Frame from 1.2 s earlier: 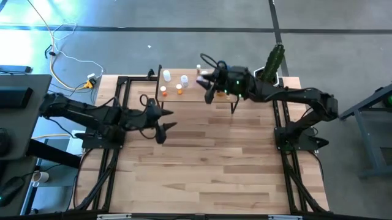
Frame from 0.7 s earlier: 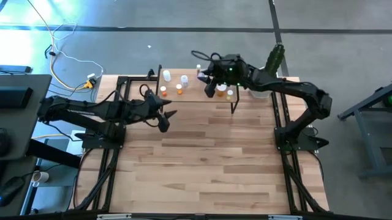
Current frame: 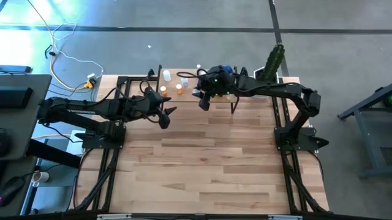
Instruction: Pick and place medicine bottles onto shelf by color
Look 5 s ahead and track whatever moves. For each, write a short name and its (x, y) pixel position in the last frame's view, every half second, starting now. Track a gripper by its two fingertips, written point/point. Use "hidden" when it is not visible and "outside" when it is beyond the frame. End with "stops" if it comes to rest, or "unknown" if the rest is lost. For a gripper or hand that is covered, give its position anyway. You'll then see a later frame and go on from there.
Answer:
robot's left gripper: (172, 99)/(176, 107) (172, 99)/(176, 108) (172, 100)/(176, 108) (173, 101)/(177, 110) (175, 106)/(178, 115) (168, 110)/(169, 120) (158, 120)/(156, 129) (154, 124)/(152, 133) (156, 127)/(154, 136) stops
robot's right gripper: (193, 94)/(194, 90) (196, 95)/(197, 91) (196, 95)/(198, 92) (196, 96)/(198, 91) (195, 92)/(197, 87) (192, 85)/(195, 79) (183, 77)/(186, 71) (187, 77)/(190, 70) (226, 84)/(227, 76) (256, 99)/(257, 91) (253, 111)/(254, 104)

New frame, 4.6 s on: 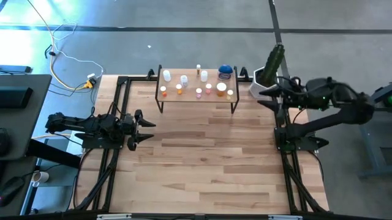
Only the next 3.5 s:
robot's right gripper: (256, 101)/(258, 94) (251, 113)/(252, 107) (245, 123)/(246, 117) stops

